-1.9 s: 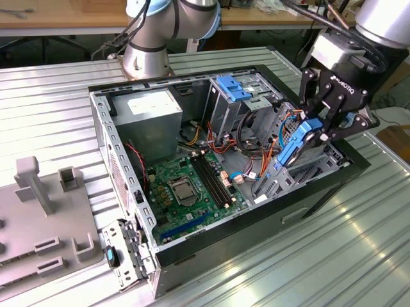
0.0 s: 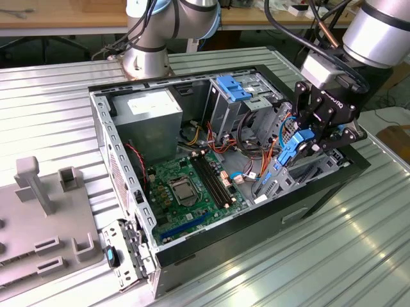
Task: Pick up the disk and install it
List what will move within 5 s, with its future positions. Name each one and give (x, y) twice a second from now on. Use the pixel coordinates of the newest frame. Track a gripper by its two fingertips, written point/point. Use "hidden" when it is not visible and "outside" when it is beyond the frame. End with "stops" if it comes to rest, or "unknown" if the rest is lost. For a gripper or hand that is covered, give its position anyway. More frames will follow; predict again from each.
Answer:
hard disk in blue caddy: (305, 150) (305, 150) (305, 150) (293, 164) (288, 169) stops

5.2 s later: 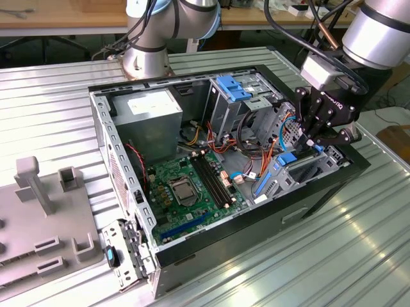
gripper: (303, 148)/(303, 149) (303, 148)/(303, 149) (303, 148)/(303, 149) (307, 147)/(307, 147) (312, 145)/(313, 146) (318, 143)/(318, 144) (319, 143)/(320, 143) (321, 141)/(321, 141) (323, 139)/(324, 139) stops

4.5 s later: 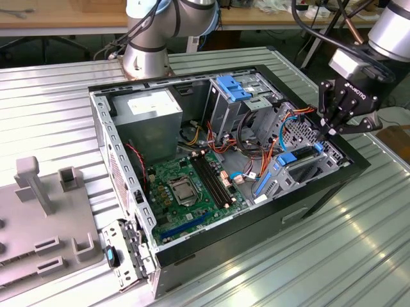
gripper: (324, 138)/(324, 138) (324, 136)/(324, 136) (321, 132)/(321, 132) (315, 125)/(315, 126) (312, 120)/(312, 120) (311, 118)/(311, 118) (310, 115)/(310, 115) (309, 112)/(310, 113) (310, 111)/(310, 111) (311, 110)/(311, 110) (313, 108)/(313, 108)

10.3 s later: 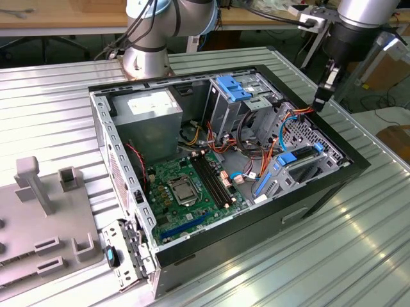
gripper: (317, 108)/(317, 108) (317, 108)/(317, 108) (319, 107)/(319, 107) (322, 107)/(322, 107) (322, 108)/(322, 108) stops

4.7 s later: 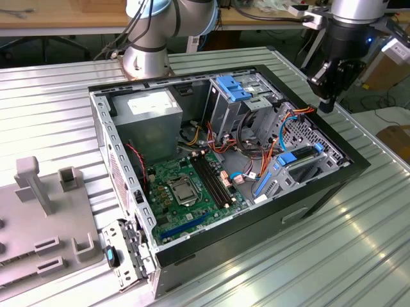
gripper: (325, 109)/(325, 109) (326, 109)/(325, 109) (327, 110)/(327, 110) (318, 107)/(318, 107) (316, 107)/(316, 107) (316, 107)/(316, 107) (315, 108)/(315, 108) (315, 109)/(314, 109) (315, 108)/(312, 109) (314, 106)/(311, 107) (318, 105)/(310, 107)

